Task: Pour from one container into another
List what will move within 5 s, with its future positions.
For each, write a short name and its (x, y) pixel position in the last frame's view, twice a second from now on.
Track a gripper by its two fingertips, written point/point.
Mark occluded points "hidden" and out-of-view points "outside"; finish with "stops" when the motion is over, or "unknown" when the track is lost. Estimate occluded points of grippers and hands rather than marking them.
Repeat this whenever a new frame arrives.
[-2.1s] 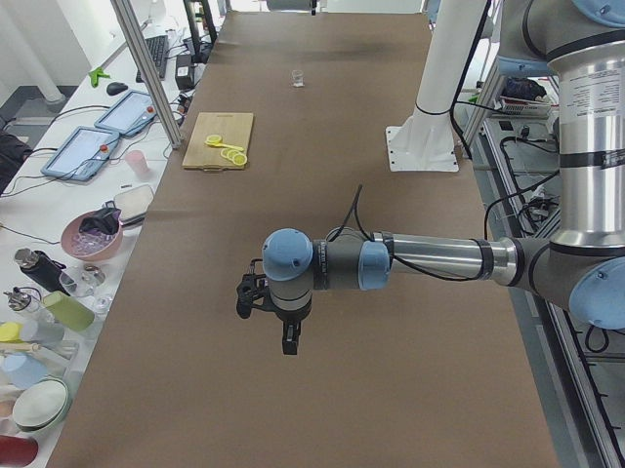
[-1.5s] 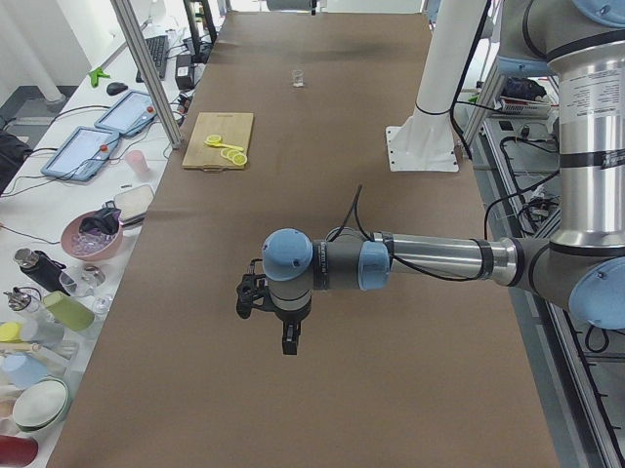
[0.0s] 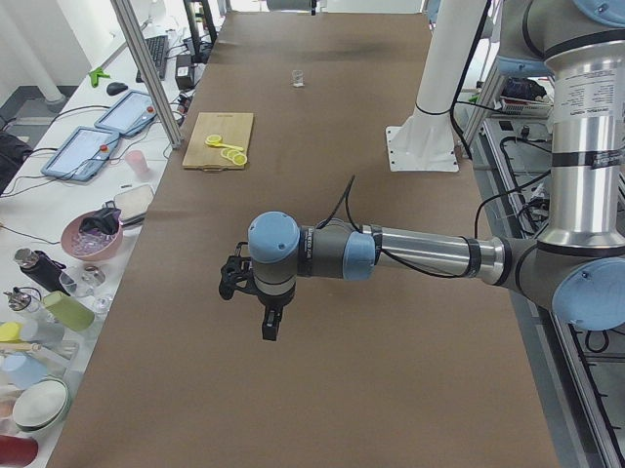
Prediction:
robot's left gripper: (273, 333)/(281, 297) (266, 328)/(274, 292) (261, 320)/(270, 285) (249, 307)/(260, 273) (243, 290)/(253, 257) (251, 257)/(259, 227) (255, 236)/(262, 209) (262, 227)/(269, 200) (272, 231)/(278, 204) (281, 240)/(283, 213) (284, 245)/(286, 219)
robot's right gripper: (314, 17)/(312, 10) (312, 17)/(310, 10) (313, 17)/(311, 10) (311, 16)/(308, 10) (311, 17)/(308, 10) (309, 25)/(304, 17) (307, 33)/(298, 26) (310, 46)/(298, 40) (308, 53)/(297, 47) (307, 61)/(297, 55) (303, 71)/(293, 64)

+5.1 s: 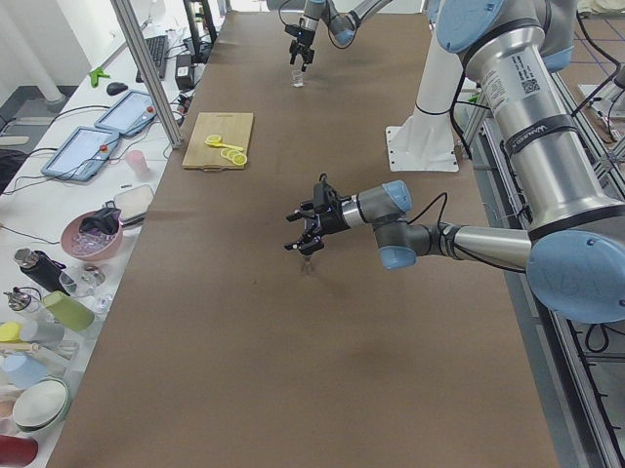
robot's left gripper: (285, 246)/(287, 221) (291, 253)/(293, 227) (294, 258)/(297, 234) (296, 261)/(298, 237) (296, 261)/(298, 237) (296, 266)/(297, 243) (295, 268)/(297, 245) stops
robot's right gripper: (303, 73)/(292, 67) (302, 79)/(292, 72) (303, 82)/(292, 76) (303, 81)/(292, 75) (304, 84)/(293, 77) (304, 85)/(292, 78) (303, 86)/(293, 80) (303, 87)/(294, 81) (301, 87)/(295, 83) (302, 87)/(295, 84) (298, 82)/(291, 79)

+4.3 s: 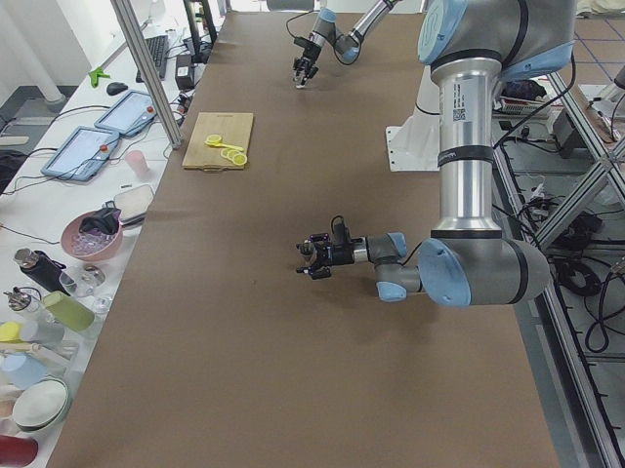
small clear glass beaker: (300, 80) (294, 77) (288, 74) (283, 72) (278, 71) (276, 73) (277, 77) (277, 78) (274, 73) (278, 75) (281, 77)
steel jigger: (307, 257) (306, 257) (305, 257) (304, 255) (304, 250) (306, 239) (311, 225) (312, 205) (308, 174) (300, 153) (291, 135)
robot's left gripper: (296, 269)/(297, 248) (296, 271)/(297, 249) (296, 269)/(296, 251) (294, 262)/(294, 257) (294, 258)/(294, 253) (294, 248)/(295, 243) (299, 236)/(300, 232) (305, 214)/(307, 210) (298, 178)/(301, 175) (291, 152)/(294, 151) (283, 137)/(287, 136)
robot's right gripper: (301, 87)/(295, 84) (301, 85)/(294, 82) (292, 81)/(285, 78) (285, 81)/(278, 78) (279, 81)/(272, 78) (280, 83)/(272, 80) (282, 88)/(274, 86) (279, 87)/(271, 85) (278, 82)/(271, 80) (280, 80)/(273, 78) (286, 84)/(277, 82)

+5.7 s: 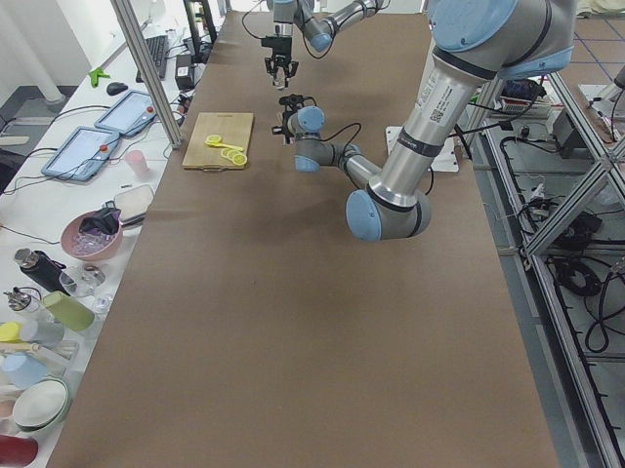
small clear glass beaker: (280, 81) (285, 82) (290, 84) (293, 82) (296, 80) (299, 81) (302, 83) (305, 84) (304, 82) stops
robot's left gripper: (281, 132)/(285, 131) (286, 133)/(291, 133) (294, 135)/(299, 135) (298, 131)/(303, 131) (299, 127)/(303, 126) (298, 123)/(302, 122) (298, 119)/(302, 119) (299, 117)/(303, 117) stops
robot's right gripper: (286, 90)/(276, 88) (288, 93)/(277, 91) (293, 94)/(283, 92) (300, 94)/(289, 93) (303, 92)/(292, 90) (309, 91)/(298, 90) (312, 96)/(300, 94) (311, 97)/(299, 95) (310, 96)/(298, 95) stops

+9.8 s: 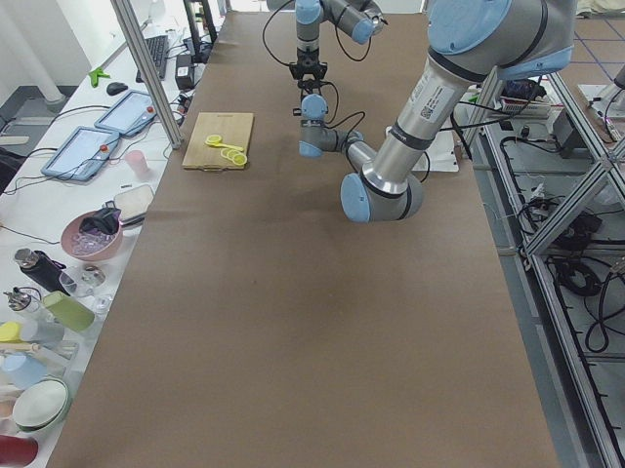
small clear glass beaker: (309, 79) (307, 78) (306, 77) (304, 74) (302, 70) (298, 64) (296, 57) (294, 47) stops
steel jigger: hidden hidden hidden hidden hidden hidden hidden (300, 122) (291, 132) (280, 145) (272, 153)
robot's left gripper: (308, 113)/(312, 113) (308, 113)/(312, 113) (308, 113)/(313, 113) (308, 111)/(313, 111) (309, 108)/(314, 108) (308, 109)/(312, 109) (305, 113)/(309, 113) (298, 119)/(303, 118) (289, 122)/(294, 121) (273, 137)/(277, 134) (265, 163)/(268, 160)
robot's right gripper: (315, 89)/(303, 89) (315, 89)/(303, 89) (313, 87)/(301, 87) (309, 86)/(297, 85) (309, 83)/(298, 81) (306, 77)/(294, 74) (300, 66)/(290, 62) (298, 56)/(289, 52) (295, 52)/(286, 48) (296, 51)/(289, 47) (299, 51)/(292, 48)

